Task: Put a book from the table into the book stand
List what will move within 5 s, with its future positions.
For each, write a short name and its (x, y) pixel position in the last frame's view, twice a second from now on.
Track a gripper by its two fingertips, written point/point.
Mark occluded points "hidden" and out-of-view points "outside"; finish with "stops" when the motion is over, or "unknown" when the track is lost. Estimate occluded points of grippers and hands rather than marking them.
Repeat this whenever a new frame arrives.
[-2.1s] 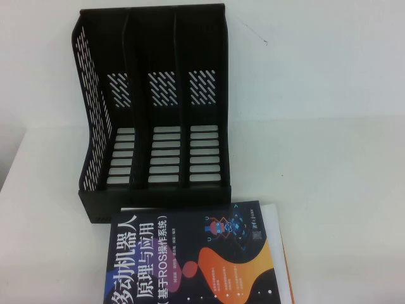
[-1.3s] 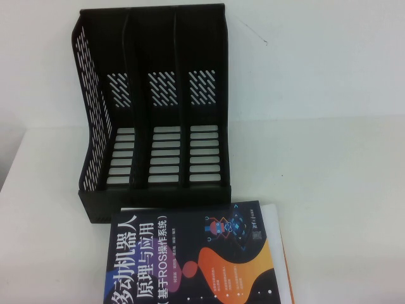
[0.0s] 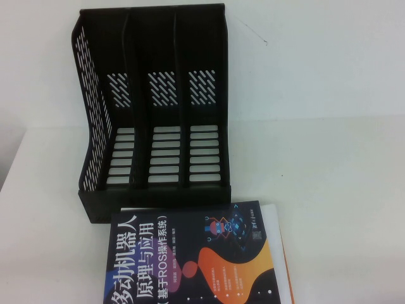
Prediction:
dark blue robotics book: (189, 258) (189, 258) (189, 258) (189, 258) (189, 258) (189, 258) (189, 258) (189, 258) (189, 258) (183, 259) (169, 261)
robot's left gripper: outside outside outside outside outside outside outside (52, 284)/(52, 284) (96, 267)/(96, 267) (65, 247)/(65, 247) (79, 257)/(84, 248)
robot's right gripper: outside outside outside outside outside outside outside outside (299, 258)/(299, 258) (275, 246)/(275, 246) (263, 254)/(263, 254)

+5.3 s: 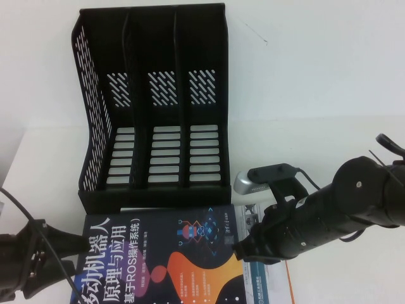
dark blue robotics book: (160, 262) (160, 261) (161, 260) (145, 254) (109, 213) (69, 127) (55, 73) (83, 81) (111, 89) (126, 99) (140, 110)
robot's left gripper: (76, 265)/(88, 244) (95, 285)/(103, 261) (102, 265)/(103, 259) (87, 248)/(90, 243) (61, 203)/(65, 199) outside outside (64, 38)/(70, 35) (79, 49)/(85, 46) (116, 71)/(122, 70) (106, 54)/(122, 51)
robot's right gripper: (245, 254)/(245, 254) (244, 252)/(244, 252) (244, 251)/(245, 251) (254, 252)/(255, 252) (271, 209)/(271, 209) (301, 219)/(302, 218) (358, 240)/(358, 240) (380, 244)/(380, 244) (380, 258)/(381, 258) (382, 252)/(383, 252) outside

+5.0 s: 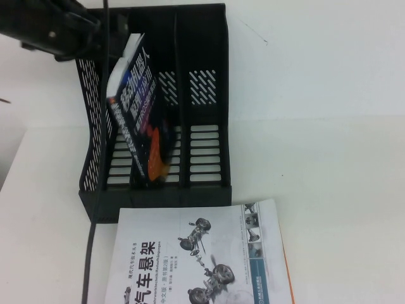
robot's left gripper: (106, 54)/(122, 51) (109, 72)/(109, 72) (78, 136)/(78, 136) (90, 139)/(90, 139) (90, 138)/(90, 138) outside outside outside outside outside outside

